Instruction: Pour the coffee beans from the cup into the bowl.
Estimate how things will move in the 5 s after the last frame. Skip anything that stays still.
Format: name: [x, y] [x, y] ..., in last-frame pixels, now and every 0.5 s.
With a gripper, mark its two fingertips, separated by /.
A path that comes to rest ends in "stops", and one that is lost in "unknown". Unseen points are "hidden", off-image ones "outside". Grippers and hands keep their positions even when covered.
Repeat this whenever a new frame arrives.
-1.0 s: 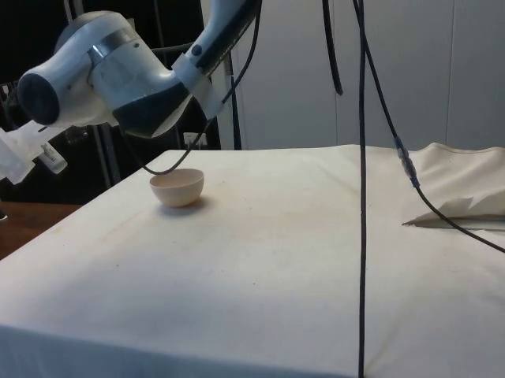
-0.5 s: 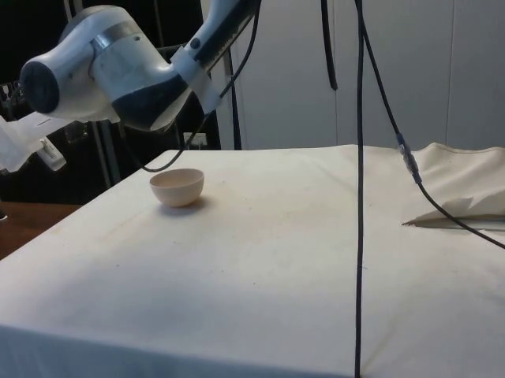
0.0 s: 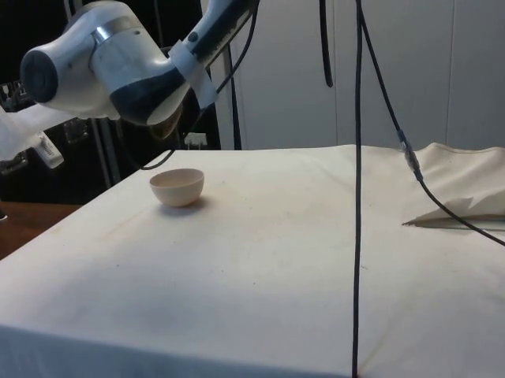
brown wooden cup: [166, 120] [169, 125] [172, 130] [177, 134] [180, 136] [182, 140] [187, 141] [191, 143] [192, 147] [198, 150] [203, 156]
robot gripper: [164, 117]/[166, 116] [167, 122]/[170, 120] [171, 126]/[173, 124] [175, 130]/[178, 128] [179, 132]/[181, 131] [181, 136]/[183, 134] [186, 137]/[188, 135] [189, 138]/[192, 137] [191, 142]/[193, 140] [196, 146]/[198, 144] [202, 151]/[204, 149]

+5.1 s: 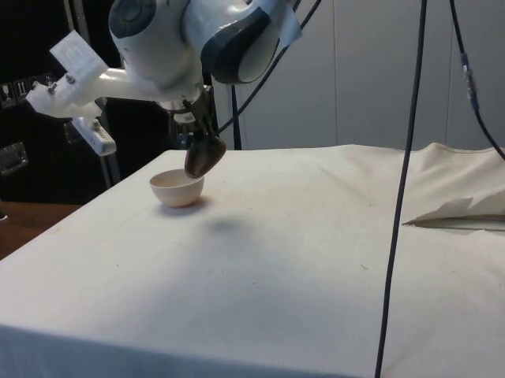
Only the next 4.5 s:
brown wooden cup: [204, 157] [210, 169] [212, 178] [210, 186] [209, 195] [220, 206] [233, 209] [242, 209] stops
robot gripper: [203, 152]/[205, 150] [208, 164]/[210, 162] [210, 172]/[212, 171] [207, 180]/[210, 179] [205, 188]/[208, 187] [217, 200]/[220, 198] [232, 204]/[234, 202] [240, 203]/[242, 201] [238, 207]/[245, 195] [234, 194]/[245, 178]

